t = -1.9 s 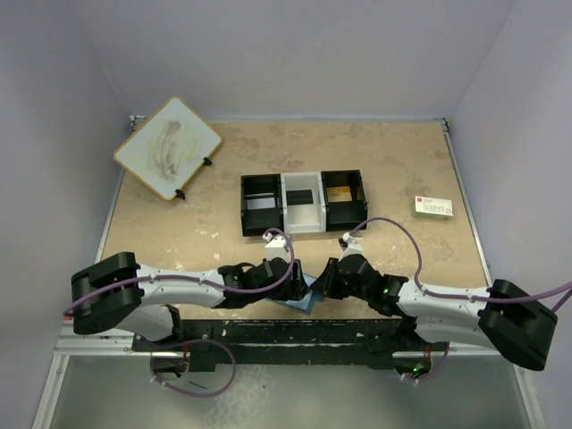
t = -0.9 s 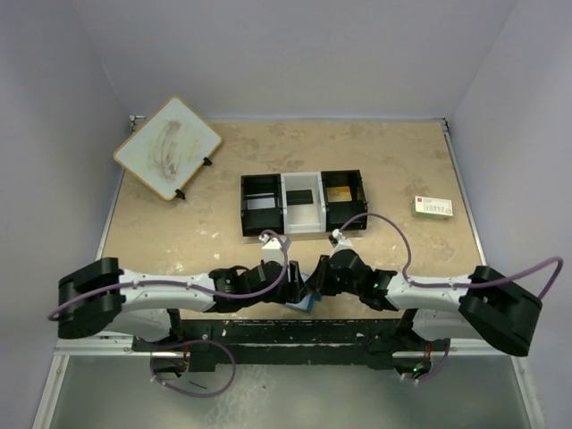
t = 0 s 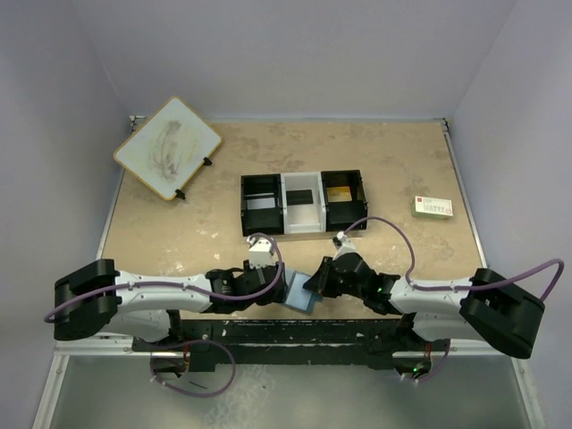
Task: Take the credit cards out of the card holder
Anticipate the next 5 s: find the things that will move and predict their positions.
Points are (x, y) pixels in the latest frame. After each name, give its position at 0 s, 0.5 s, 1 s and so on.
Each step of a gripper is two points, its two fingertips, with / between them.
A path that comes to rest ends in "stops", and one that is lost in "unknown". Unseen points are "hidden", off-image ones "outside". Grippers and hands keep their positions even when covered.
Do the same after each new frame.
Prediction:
blue card holder: (291, 289) (292, 289) (297, 289) (304, 290) (311, 290) (312, 289) (312, 289) (315, 289) (316, 288) (313, 286) (307, 282)
robot's left gripper: (272, 286)/(288, 287) (272, 285)/(288, 285) (280, 285)/(295, 286) (292, 285)/(306, 286) (297, 288)/(308, 289) (303, 288)/(313, 289) (304, 286)/(316, 287) (307, 284)/(319, 285) (309, 280)/(321, 280) (303, 278)/(313, 278) (267, 276)/(279, 275)
robot's right gripper: (303, 286)/(305, 286) (305, 287)/(307, 287) (305, 287)/(307, 287) (305, 287)/(307, 288) (309, 286)/(312, 287) (317, 284)/(318, 284) (318, 283)/(319, 284) (317, 283)/(320, 285) (317, 282)/(325, 287) (312, 278)/(320, 283) (297, 272)/(312, 275)

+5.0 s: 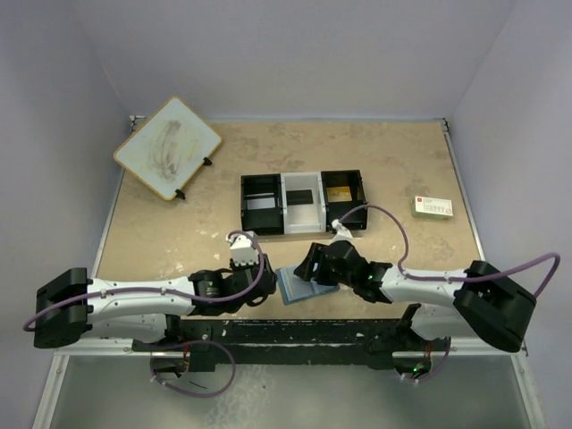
blue card holder: (307, 282) (296, 279) (295, 280) (298, 283) (304, 282) (316, 279) (317, 279) (317, 280) (316, 279) stops
robot's left gripper: (264, 277)/(276, 275) (247, 275)/(259, 272) (242, 276)/(254, 273) (259, 280)/(270, 277) (292, 285)/(303, 283) (312, 282)/(322, 281) (301, 274)/(312, 273) (258, 275)/(273, 272) (253, 277)/(275, 272) (255, 276)/(277, 271) (279, 281)/(295, 279)
robot's right gripper: (296, 271)/(311, 274) (274, 276)/(295, 271) (274, 275)/(288, 272) (287, 274)/(291, 273) (296, 272)/(302, 274) (319, 258)/(334, 264) (317, 260)/(327, 261) (296, 270)/(315, 266) (294, 276)/(315, 271) (293, 277)/(309, 274) (297, 274)/(310, 274)

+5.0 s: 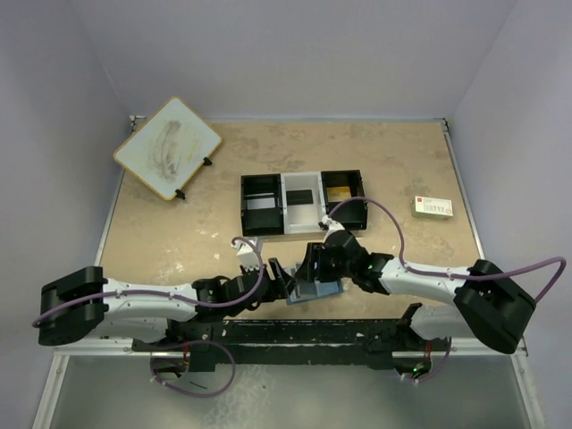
robot's left gripper: (281, 282)/(297, 280) (300, 285)/(307, 284) (309, 282)/(310, 282) (329, 280)/(341, 282) (308, 281)/(323, 284) (276, 269)/(294, 267) (295, 267)/(306, 267) (299, 270)/(304, 270) (291, 269)/(297, 269) (295, 271)/(296, 271) (296, 272)/(297, 272)
robot's right gripper: (296, 274)/(309, 274) (294, 274)/(307, 274) (296, 267)/(314, 267) (329, 243)/(350, 250) (323, 250)/(332, 253) (313, 269)/(318, 271) (310, 277)/(314, 279) (308, 275)/(311, 277) (306, 274)/(309, 275) (306, 274)/(308, 275) (311, 275)/(311, 275)

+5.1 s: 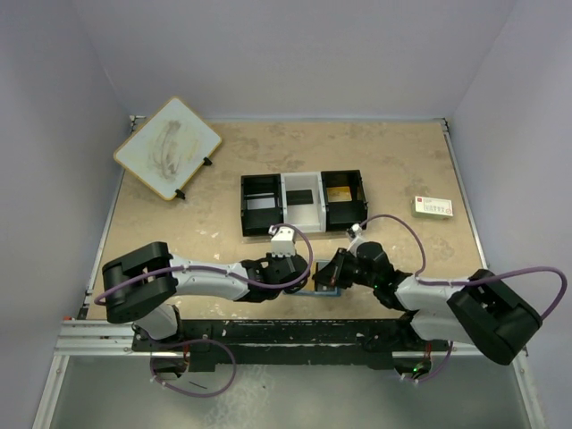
gold credit card with black stripe: (309, 276) (312, 275) (314, 274) (314, 274) (313, 274) (311, 273) (311, 273) (311, 273) (314, 267) (340, 226) (341, 200)
robot's left gripper: (297, 273)/(297, 273) (297, 273)/(297, 273) (293, 271)/(298, 271) (307, 272)/(310, 272) (300, 274)/(302, 274) (301, 274)/(302, 273) (300, 273)/(301, 273) (302, 273)/(303, 273) (300, 273)/(300, 273) (282, 271)/(288, 271) (253, 248)/(268, 244)
robot's right gripper: (313, 276)/(313, 276) (319, 277)/(319, 277) (321, 274)/(321, 274) (321, 274)/(321, 274) (318, 274)/(320, 274) (312, 271)/(315, 272) (313, 270)/(313, 270) (311, 272)/(313, 272) (314, 268)/(314, 268) (345, 223)/(345, 223) (341, 205)/(341, 205)

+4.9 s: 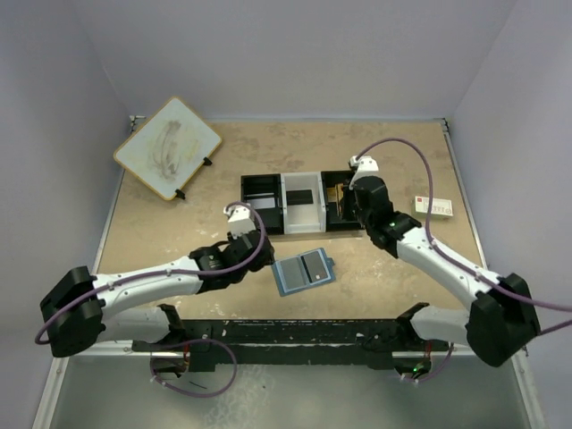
gold credit card with black stripe: (341, 200) hidden (316, 186) (325, 185) (323, 186) (320, 190) (320, 193) (322, 192) hidden hidden (325, 191)
black and white three-compartment tray: (304, 203) (304, 203) (288, 204) (286, 205) (286, 205) (287, 203) stops
robot's left gripper: (259, 250)/(272, 248) (227, 247)/(247, 239) (216, 249)/(236, 241) (240, 245)/(253, 240) (243, 240)/(254, 236) (241, 228)/(251, 225) (241, 222)/(253, 219) (237, 215)/(251, 211) (230, 229)/(244, 224) (232, 233)/(246, 227) (242, 234)/(255, 229)
robot's right gripper: (341, 200)/(341, 200) (330, 204)/(330, 204) (314, 193)/(314, 193) (325, 190)/(325, 190) (338, 180)/(338, 180) (331, 184)/(331, 184) (331, 190)/(331, 190) (329, 183)/(329, 183) (325, 191)/(326, 189) (324, 197)/(329, 182) (327, 172)/(330, 170)

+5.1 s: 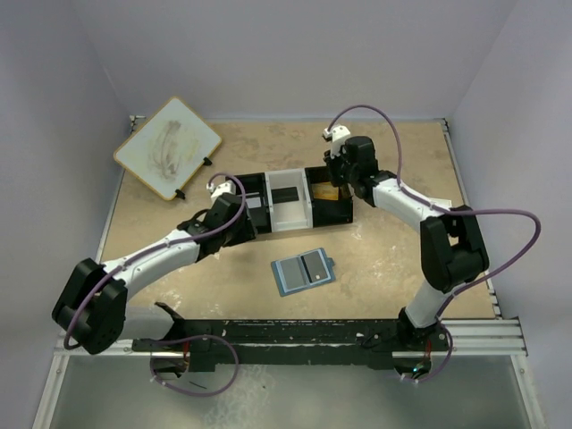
robot's left gripper: (242, 234)/(255, 230) (243, 236)/(255, 232) (241, 234)/(253, 230) (240, 234)/(251, 230) (239, 234)/(250, 230) (237, 232)/(248, 229) (247, 233)/(260, 229) (276, 245)/(291, 245) (288, 257)/(301, 260) (292, 288)/(305, 291) (279, 262)/(290, 262)
robot's right gripper: (326, 172)/(328, 171) (325, 201)/(326, 201) (329, 194)/(330, 194) (322, 195)/(324, 195) (321, 191)/(323, 191) (322, 190)/(325, 189) (320, 185)/(330, 185) (325, 264)/(335, 266) (317, 272)/(327, 277) (299, 250)/(308, 251) (301, 255)/(308, 257)

